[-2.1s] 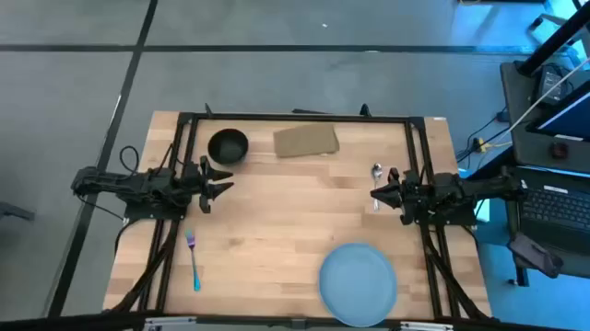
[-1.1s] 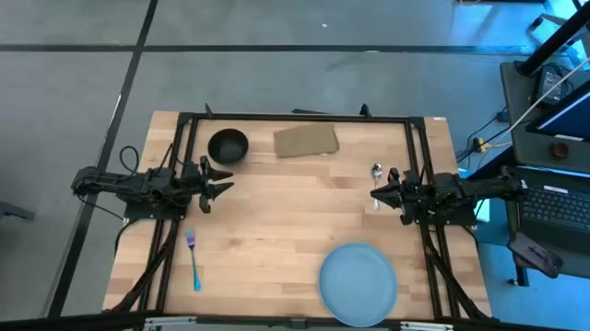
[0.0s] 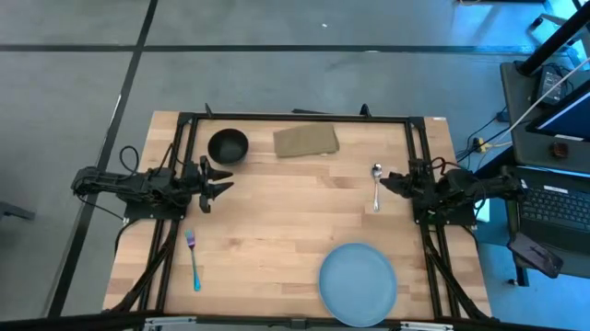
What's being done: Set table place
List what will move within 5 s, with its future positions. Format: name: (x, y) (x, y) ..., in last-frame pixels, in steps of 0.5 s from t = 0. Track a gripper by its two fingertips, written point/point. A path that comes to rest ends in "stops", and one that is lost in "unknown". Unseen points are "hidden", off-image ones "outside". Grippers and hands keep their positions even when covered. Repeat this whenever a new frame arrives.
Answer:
robot's left gripper: (234, 175)/(234, 183) (222, 173)/(218, 179) (217, 157)/(212, 159) (240, 149)/(240, 156) (259, 152)/(262, 163) stops
robot's right gripper: (382, 181)/(381, 181) (392, 159)/(391, 158) (413, 159)/(411, 158) (380, 210)/(380, 208) (370, 243)/(370, 241) (359, 241)/(360, 239) (365, 235)/(365, 233) (357, 242)/(358, 233) (358, 244)/(358, 236) (355, 247)/(355, 239) (352, 248)/(353, 240)

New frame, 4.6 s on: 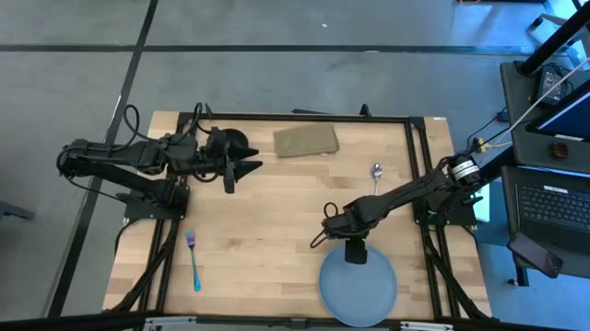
blue plate: (358, 284) (351, 284) (344, 283) (312, 240) (294, 211) (294, 219) stops
robot's left gripper: (259, 152)/(263, 162) (259, 152)/(262, 162) (259, 152)/(263, 162) (259, 151)/(263, 162) (262, 149)/(267, 159) (263, 150)/(268, 159) (266, 159)/(269, 168) (267, 161)/(270, 168) (267, 152)/(272, 157) (278, 158)/(283, 163) (256, 150)/(265, 154)
robot's right gripper: (353, 247)/(353, 238) (352, 248)/(352, 240) (349, 247)/(349, 247) (310, 192)/(310, 192) (319, 191)/(319, 191) (317, 197)/(318, 196) (317, 197)/(320, 193) (305, 183)/(308, 177) (316, 182)/(318, 175) (329, 189)/(332, 182) (356, 163)/(360, 157)

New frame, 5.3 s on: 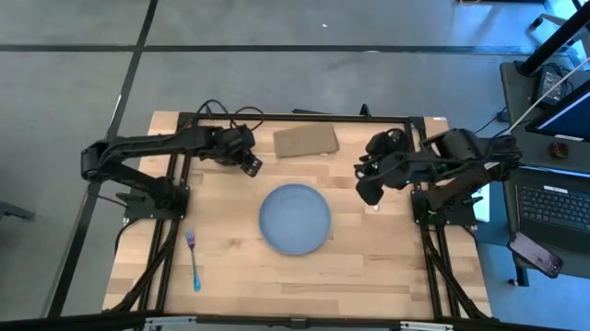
black bowl: (228, 147) (228, 147) (227, 147) (242, 164) (290, 200) (294, 217) stops
robot's left gripper: (245, 154)/(254, 161) (242, 154)/(251, 159) (242, 155)/(246, 157) (262, 178)/(262, 178) (302, 220)/(302, 220) (306, 235)/(306, 235) (310, 230)/(314, 235) (308, 212)/(314, 217) (298, 181)/(303, 187) (277, 216)/(283, 219) (228, 266)/(233, 267)
robot's right gripper: (355, 167)/(360, 161) (353, 170)/(358, 165) (353, 171)/(358, 165) (357, 167)/(361, 161) (369, 158)/(373, 151) (379, 152)/(383, 145) (382, 155)/(385, 148) (387, 176)/(389, 169) (384, 191)/(389, 188) (372, 192)/(376, 190) (372, 194)/(376, 191)

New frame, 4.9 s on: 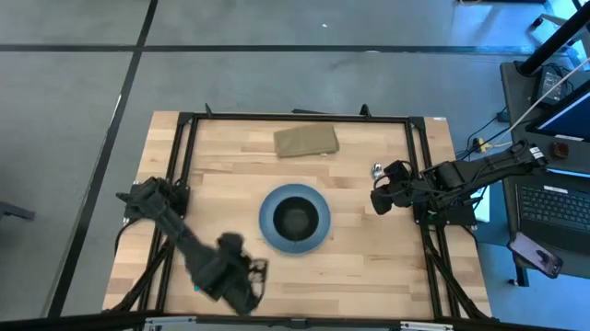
iridescent fork: (194, 260) (194, 260) (194, 260) (194, 260) (194, 260) hidden hidden hidden hidden (201, 252) (225, 234)
robot's left gripper: (237, 264)/(243, 264) (200, 264)/(206, 266) (196, 282)/(201, 283) (192, 270)/(198, 271) (193, 263)/(199, 264) (195, 261)/(199, 262) (190, 257)/(196, 258) (191, 255)/(195, 256) (194, 256)/(197, 256) (197, 255)/(197, 255) (219, 248)/(219, 248)
robot's right gripper: (372, 193)/(376, 190) (365, 200)/(369, 197) (353, 198)/(356, 195) (349, 196)/(351, 193) (349, 193)/(351, 190) stops

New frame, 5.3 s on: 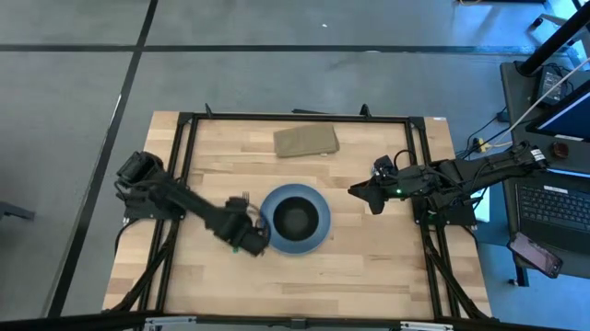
iridescent fork: (241, 222) (251, 210) stops
silver spoon: (376, 187) (376, 187) (376, 187) (376, 187) (376, 187) (376, 187) (376, 187) (376, 187) (370, 186) (352, 185) (334, 186)
robot's left gripper: (241, 223)/(241, 223) (252, 208)/(252, 208) (254, 213)/(255, 213) (250, 205)/(256, 206) (256, 171)/(262, 171) (259, 157)/(264, 158) (259, 157)/(264, 158) (259, 157)/(264, 158) (259, 156)/(263, 157) (257, 155)/(262, 157) (254, 141)/(257, 143)
robot's right gripper: (348, 191)/(350, 189) (349, 199)/(350, 195) (349, 199)/(351, 195) (349, 196)/(351, 192) (375, 186)/(380, 184) (377, 185)/(382, 184) (376, 186)/(381, 185) (372, 189)/(377, 188) (375, 190)/(375, 190) (357, 188)/(358, 188) (334, 186)/(335, 185)

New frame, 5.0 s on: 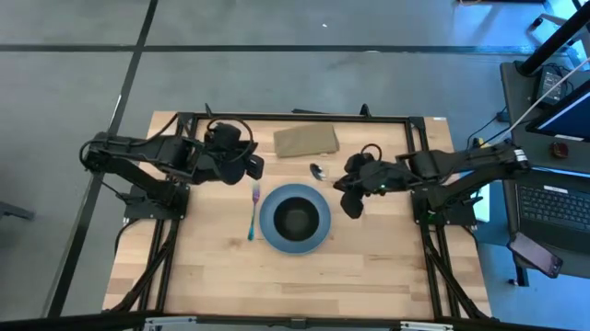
silver spoon: (336, 184) (316, 214) (310, 222) stops
robot's left gripper: (255, 143)/(257, 144) (249, 130)/(249, 131) (245, 131)/(246, 131) (246, 132)/(247, 133) (247, 134)/(247, 134) (239, 135)/(241, 136) (192, 141)/(192, 141) (148, 120)/(148, 121) (158, 145)/(156, 149) (168, 160)/(165, 165) (189, 174)/(185, 179)
robot's right gripper: (335, 185)/(335, 185) (317, 215)/(317, 215) (311, 223)/(311, 222) (307, 222)/(308, 220) (305, 223)/(306, 219) (298, 209)/(299, 204) (319, 182)/(320, 176) (340, 157)/(343, 152) (313, 161)/(315, 156) (322, 180)/(323, 176) (356, 185)/(355, 182)

